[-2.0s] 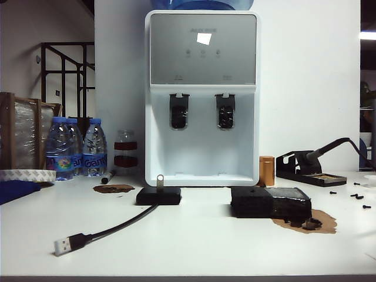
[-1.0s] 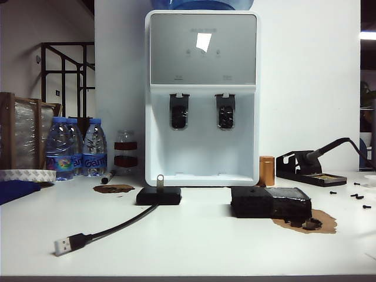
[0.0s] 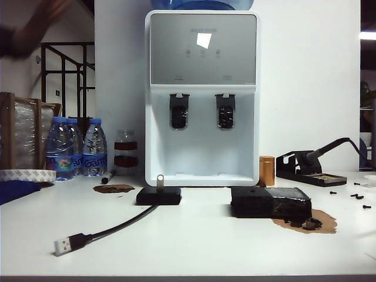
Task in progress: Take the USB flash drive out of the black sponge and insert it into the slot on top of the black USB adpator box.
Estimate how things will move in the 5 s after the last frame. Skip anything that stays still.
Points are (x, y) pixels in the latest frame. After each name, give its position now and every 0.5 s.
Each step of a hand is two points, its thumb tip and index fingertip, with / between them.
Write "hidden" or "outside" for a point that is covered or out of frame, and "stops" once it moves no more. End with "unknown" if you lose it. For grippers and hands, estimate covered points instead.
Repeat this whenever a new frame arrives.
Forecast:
silver USB flash drive: (160, 184) (160, 184) (160, 184) (160, 184) (160, 184) (160, 184) (160, 184) (160, 184) (160, 184) (184, 179) (240, 169)
hand on the right: outside outside outside outside outside outside outside outside (171, 171)/(169, 165) (183, 174)/(180, 171) (240, 162)/(235, 160)

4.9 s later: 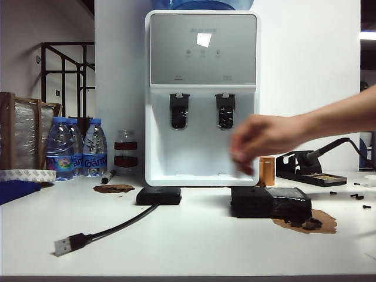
silver USB flash drive: (237, 166) (248, 178) (254, 185) (257, 187) (256, 186) (254, 185) (253, 185) (256, 179) (253, 181) (253, 184) (253, 185)
hand on the right: (236, 159)/(232, 155) (250, 173)/(243, 173) (257, 182)/(249, 183) (260, 185)/(251, 187) (267, 187)/(241, 179) (285, 196)/(249, 180) (272, 179)/(247, 176) (251, 171)/(246, 175) (253, 170)/(247, 173) (260, 182)/(245, 177) (263, 190)/(245, 182)

